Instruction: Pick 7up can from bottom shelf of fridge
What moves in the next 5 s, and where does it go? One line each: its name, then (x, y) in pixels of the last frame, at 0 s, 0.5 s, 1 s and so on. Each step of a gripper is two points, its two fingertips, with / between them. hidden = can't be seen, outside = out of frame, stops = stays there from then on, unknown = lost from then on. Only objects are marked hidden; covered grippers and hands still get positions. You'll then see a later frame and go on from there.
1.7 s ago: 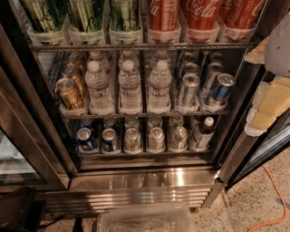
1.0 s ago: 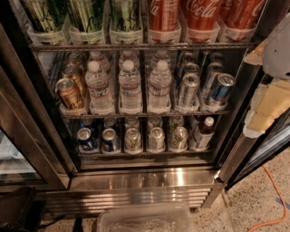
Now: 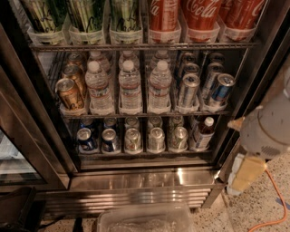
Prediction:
robot gripper: (227, 124)/(230, 193) (223, 131)/(227, 199) (215, 143)/(220, 208) (205, 155)/(208, 216) (196, 160)/(196, 219) (191, 161)/(187, 218) (188, 159)/(179, 214) (183, 157)/(169, 210) (178, 156)/(160, 208) (175, 156)/(154, 207) (170, 160)/(145, 208)

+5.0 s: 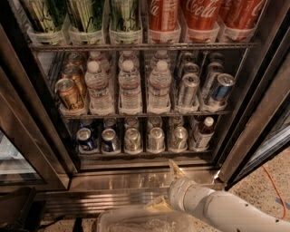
robot gripper: (170, 160)/(145, 208) (170, 157)/(143, 200) (171, 154)/(140, 193) (171, 152)/(138, 185) (171, 150)/(135, 181) (170, 150)/(134, 180) (170, 147)/(133, 175) (170, 143)/(133, 167) (170, 141)/(136, 160) (171, 141)/(139, 158) (173, 141)/(143, 157)

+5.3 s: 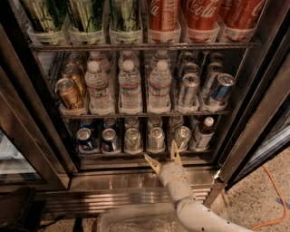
robot gripper: (174, 140)/(145, 155) (168, 139)/(143, 153) (165, 137)/(140, 151) (163, 135)/(140, 148) (164, 134)/(142, 145) (166, 134)/(145, 142) (166, 134)/(145, 141) (166, 134)/(145, 141) (166, 134)/(145, 141) (166, 133)/(145, 140) (166, 130)/(145, 138)

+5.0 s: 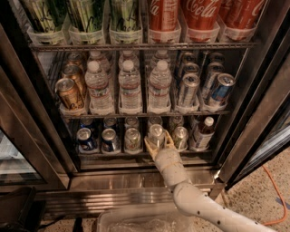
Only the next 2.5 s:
silver 7up can: (156, 137) (157, 135) (157, 134) (159, 141) (161, 150) (159, 150)
silver soda can: (155, 129) (155, 129) (155, 129) (156, 133) (156, 139) (156, 139)
robot gripper: (166, 130)/(145, 138) (167, 129)/(146, 138) (168, 128)/(147, 137) (169, 133)/(148, 145) (170, 142)/(150, 157) (167, 140)/(148, 160)

